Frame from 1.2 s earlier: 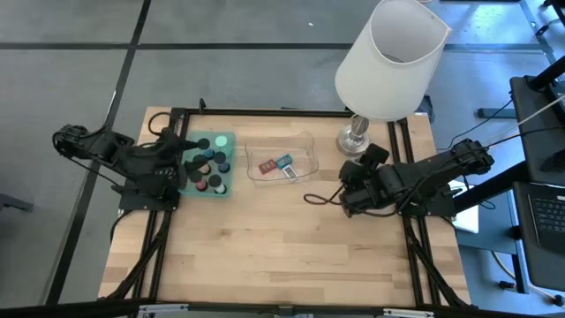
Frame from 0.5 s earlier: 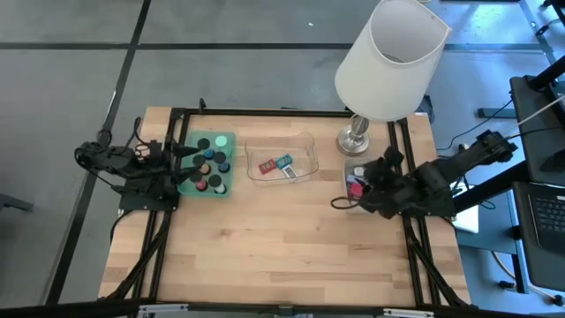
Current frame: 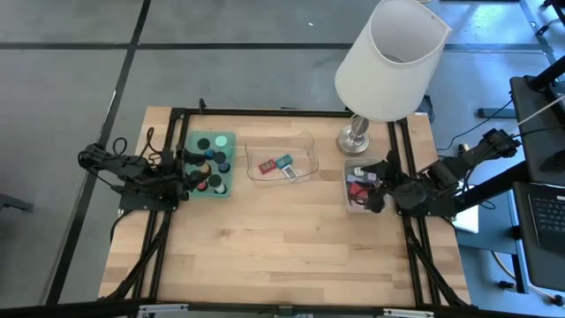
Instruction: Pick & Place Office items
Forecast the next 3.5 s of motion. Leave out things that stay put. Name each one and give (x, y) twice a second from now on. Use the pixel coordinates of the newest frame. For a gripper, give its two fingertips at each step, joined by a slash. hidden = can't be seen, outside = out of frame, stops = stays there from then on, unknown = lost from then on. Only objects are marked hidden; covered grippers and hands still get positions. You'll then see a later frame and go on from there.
robot's left gripper: (210, 157)/(212, 172) (217, 163)/(219, 178) (217, 164)/(220, 178) (216, 161)/(220, 174) (198, 142)/(210, 152) stops
robot's right gripper: (356, 181)/(362, 169) (351, 186)/(356, 175) (346, 194)/(349, 183) (346, 190)/(350, 180) (360, 162)/(369, 155) (347, 185)/(352, 175) (347, 208)/(346, 196) (347, 209)/(346, 197)

